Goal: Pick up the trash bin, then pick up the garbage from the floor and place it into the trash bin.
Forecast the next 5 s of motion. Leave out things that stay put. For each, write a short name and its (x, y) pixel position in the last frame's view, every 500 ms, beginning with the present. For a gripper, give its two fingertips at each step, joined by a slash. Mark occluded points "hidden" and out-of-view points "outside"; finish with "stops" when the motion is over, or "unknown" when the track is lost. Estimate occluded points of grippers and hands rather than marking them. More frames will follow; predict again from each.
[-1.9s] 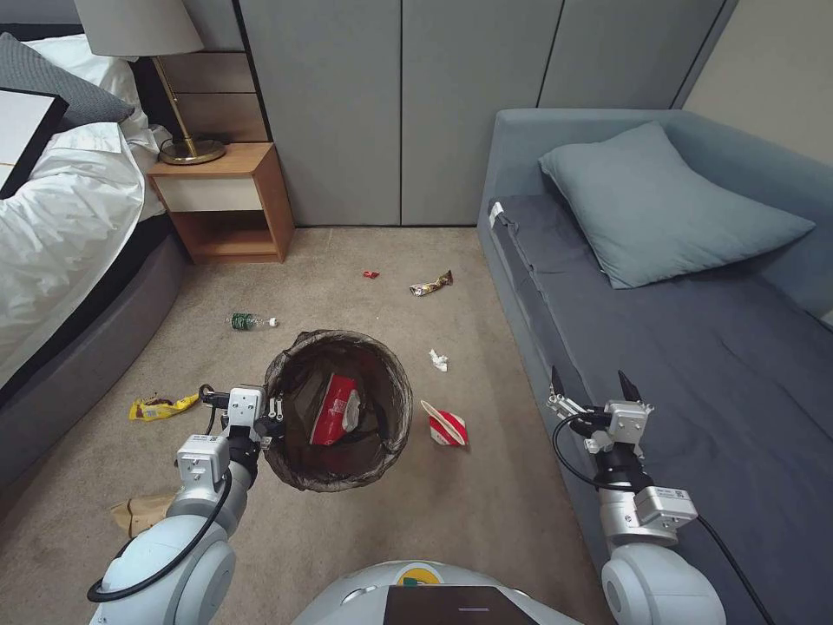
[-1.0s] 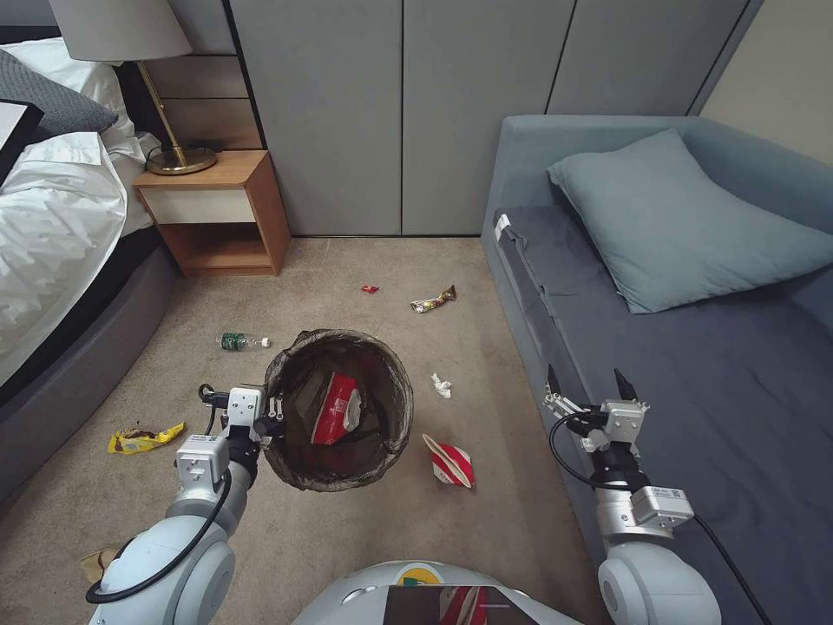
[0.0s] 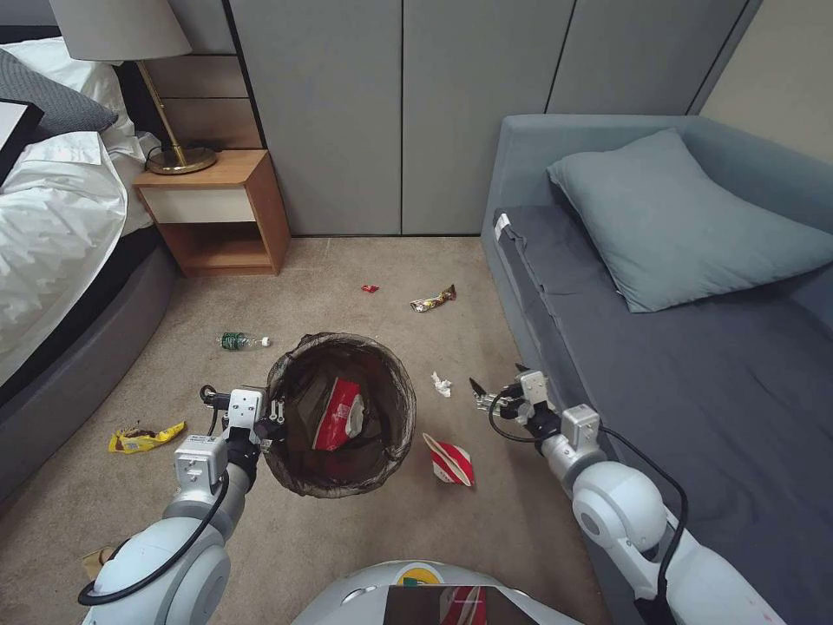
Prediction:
crushed red and white paper cup: (450, 462) (450, 462) (450, 462) (450, 462) (450, 462) (450, 462) (450, 462) (450, 462) (452, 461) (453, 458) (457, 423)
robot's right gripper: (514, 367)/(471, 381) (492, 385)/(455, 403) (476, 393)/(440, 412) (467, 411)/(433, 429) (470, 428)/(435, 445) (474, 441)/(440, 457) (472, 450)/(439, 467) (469, 453)/(436, 471) (458, 454)/(442, 462) (451, 456)/(451, 456) (456, 421)/(456, 421)

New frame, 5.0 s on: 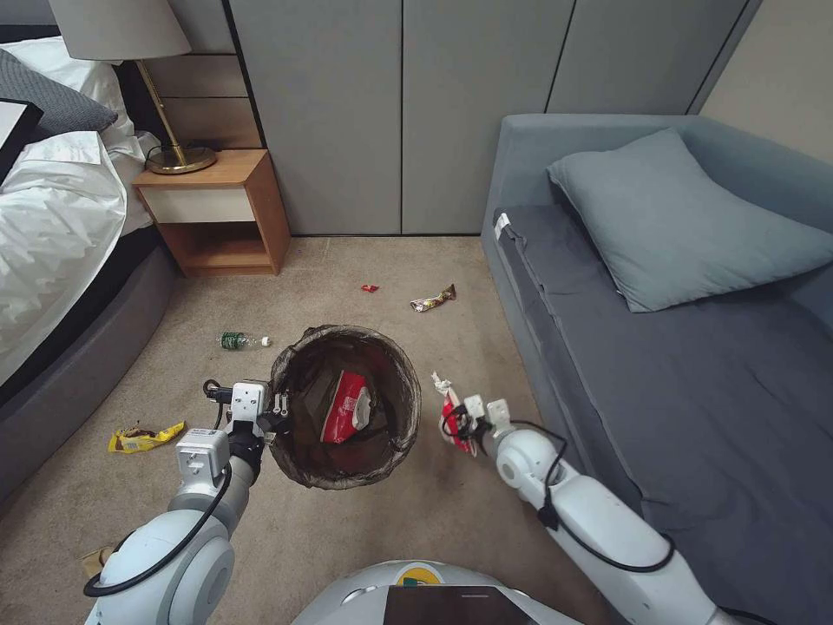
crushed red and white paper cup: (457, 423) (467, 374) (475, 331) (456, 308) (405, 328) (376, 370) (371, 420) (343, 428) (340, 422) (333, 421) (325, 420)
robot's left gripper: (289, 372)/(290, 372) (289, 373)/(291, 373) (290, 375)/(292, 375) (296, 380)/(298, 380) (298, 383)/(300, 383) (295, 385)/(296, 385) (295, 386)/(297, 386) (295, 387)/(296, 387) (293, 387)/(295, 387) (284, 387)/(286, 387) (275, 385)/(277, 385)
robot's right gripper: (456, 421)/(456, 421) (469, 368)/(469, 368) (483, 322)/(483, 322) (465, 296)/(465, 296) (413, 317)/(413, 317) (366, 366)/(366, 366) (352, 386)/(347, 391) (375, 363)/(345, 386) (448, 289)/(397, 320) (560, 267)/(500, 281) (612, 331)/(547, 331)

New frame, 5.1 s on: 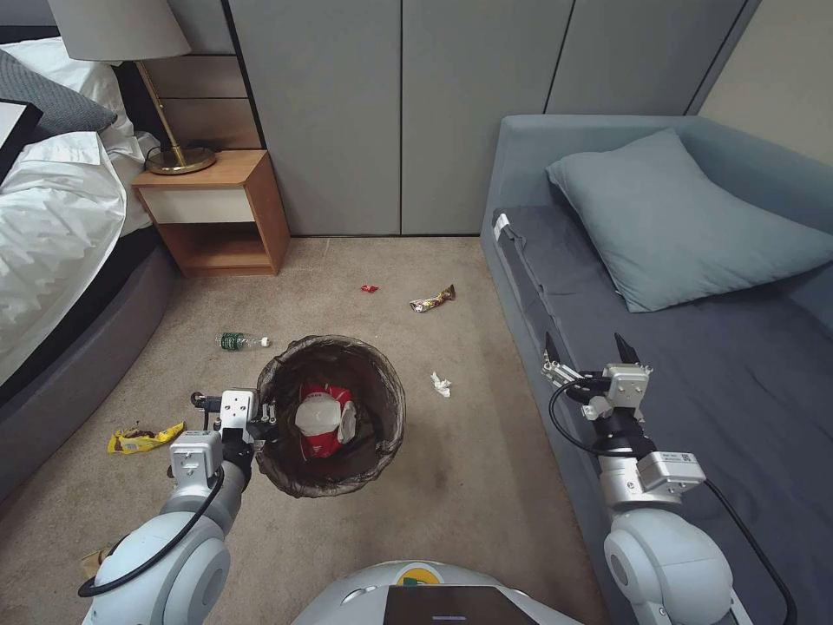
crumpled white tissue: (441, 385) (441, 385) (442, 390) (443, 403) (445, 415) (448, 434) (451, 454) stops
robot's right gripper: (615, 338)/(550, 336) (615, 343)/(549, 340) (617, 344)/(551, 340) (612, 345)/(547, 341) (611, 346)/(546, 342) (609, 346)/(544, 342) (606, 345)/(541, 341) (541, 360)/(489, 369) (502, 397)/(460, 414) (490, 424)/(451, 436) (488, 436)/(448, 446)

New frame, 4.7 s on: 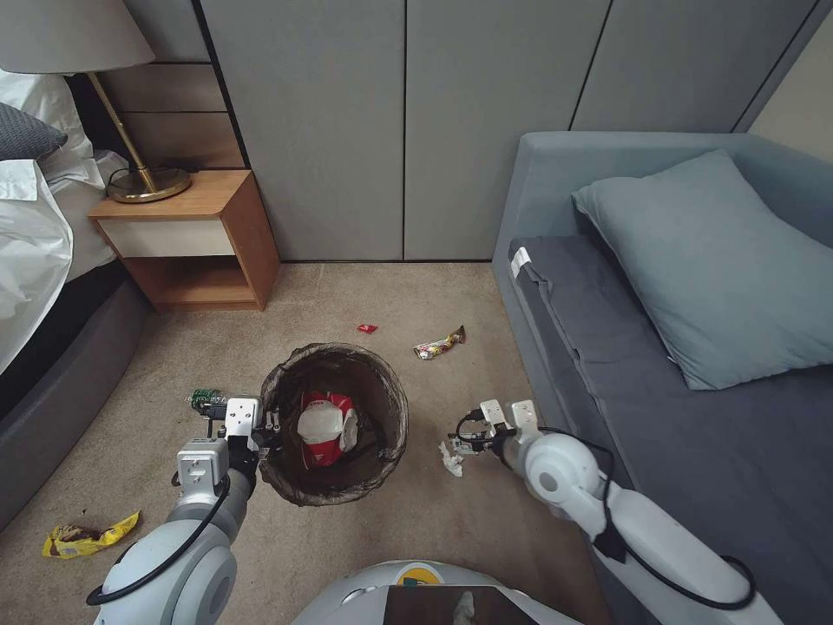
trash bin with dark liner: (333, 423) (335, 419) (336, 416) (336, 414) (337, 412) stops
crushed red and white paper cup: (324, 427) (327, 422) (328, 420) (329, 418) (329, 416) stops
robot's left gripper: (277, 393)/(279, 392) (279, 388)/(280, 388) (278, 385)/(280, 385) (279, 381)/(281, 381) stops
robot's right gripper: (489, 427)/(449, 437) (485, 441)/(445, 451) (471, 446)/(433, 457) (470, 449)/(432, 459) (466, 451)/(428, 460) (463, 453)/(425, 463) (462, 453)/(424, 463) (463, 454)/(425, 463) (465, 456)/(428, 464) (468, 458)/(431, 466) (471, 461)/(433, 469)

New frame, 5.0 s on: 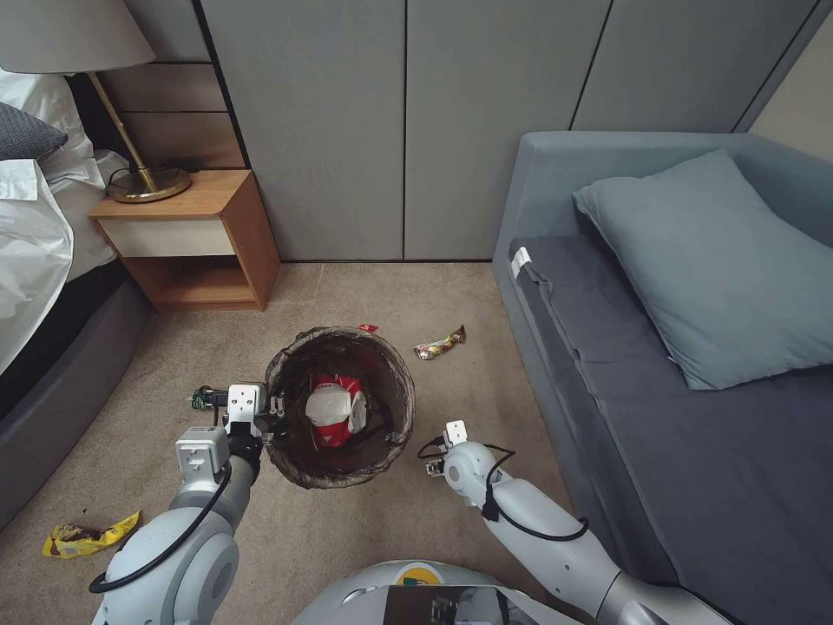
crumpled white tissue: hidden hidden hidden hidden hidden hidden (454, 317) (386, 307) (333, 352) (327, 432) (326, 451)
robot's right gripper: (471, 461)/(433, 469) (466, 461)/(435, 467) (457, 462)/(438, 466) (455, 460)/(451, 461) (456, 450)/(456, 450) (470, 388)/(470, 388) (456, 303)/(455, 303) (386, 310)/(385, 310) (331, 359)/(331, 359) (334, 370)/(311, 393) (373, 323)/(324, 362)

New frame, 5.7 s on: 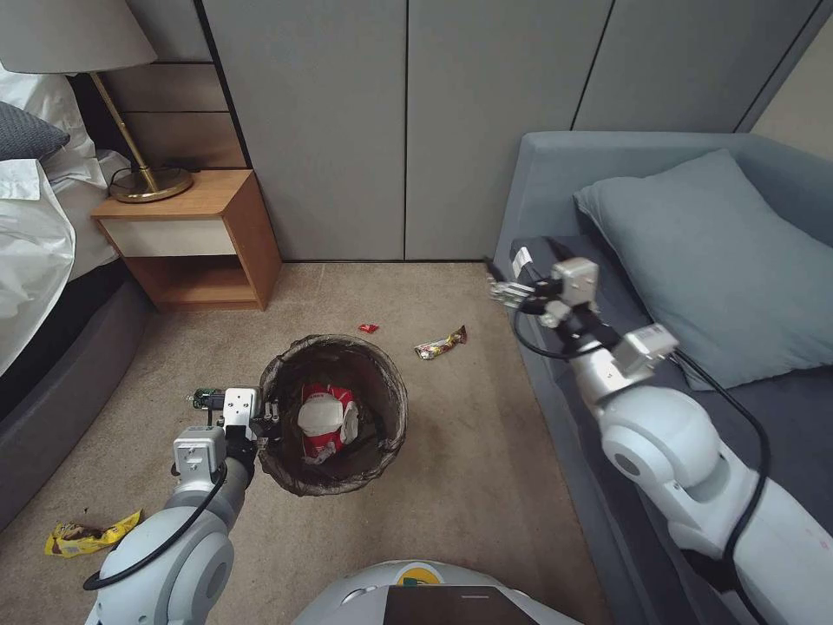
robot's right gripper: (547, 240)/(488, 258) (610, 323)/(540, 327) (606, 331)/(534, 333) (605, 337)/(534, 337) (604, 337)/(534, 337) (604, 338)/(534, 338) (603, 339)/(533, 338) (602, 339)/(532, 339) (598, 341)/(530, 341) (598, 340)/(529, 341) (589, 345)/(524, 345)

